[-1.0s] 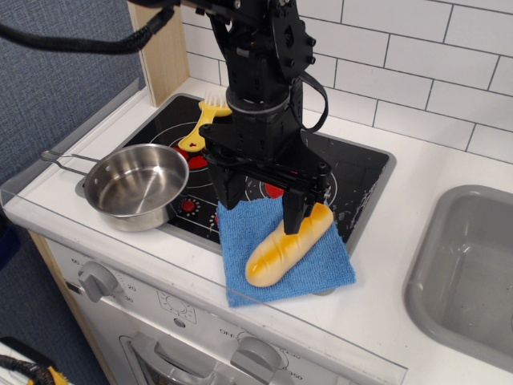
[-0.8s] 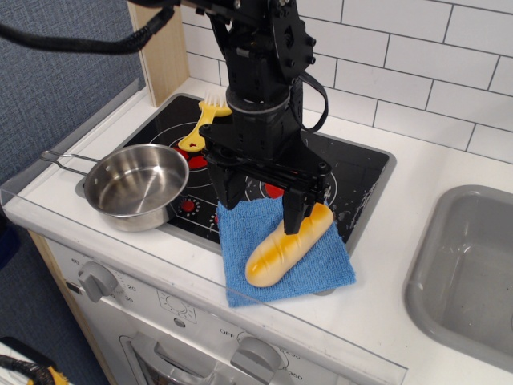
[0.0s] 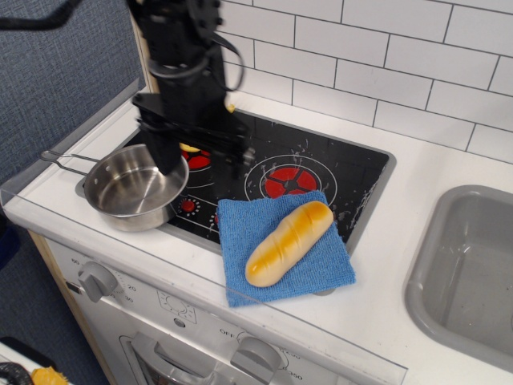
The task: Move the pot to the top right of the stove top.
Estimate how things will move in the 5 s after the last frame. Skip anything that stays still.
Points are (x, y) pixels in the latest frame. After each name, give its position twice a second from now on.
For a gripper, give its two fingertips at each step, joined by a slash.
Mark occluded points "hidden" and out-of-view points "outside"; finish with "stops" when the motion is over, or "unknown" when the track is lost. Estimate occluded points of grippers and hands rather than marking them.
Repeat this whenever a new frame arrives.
small steel pot: (136, 187) (136, 187) (135, 187) (134, 186) (120, 178) (203, 125) (310, 128) (334, 141) (352, 148) (354, 152) (354, 152)
black robot gripper: (166, 173)/(224, 197) (161, 185)/(209, 207) (159, 204)/(202, 222) (169, 206)/(191, 216) (154, 202)/(166, 207) (243, 147)/(256, 151) (352, 149)/(366, 154) (372, 165)/(384, 169) (384, 173)/(397, 179) (374, 166)/(412, 179) (370, 110)/(433, 127)

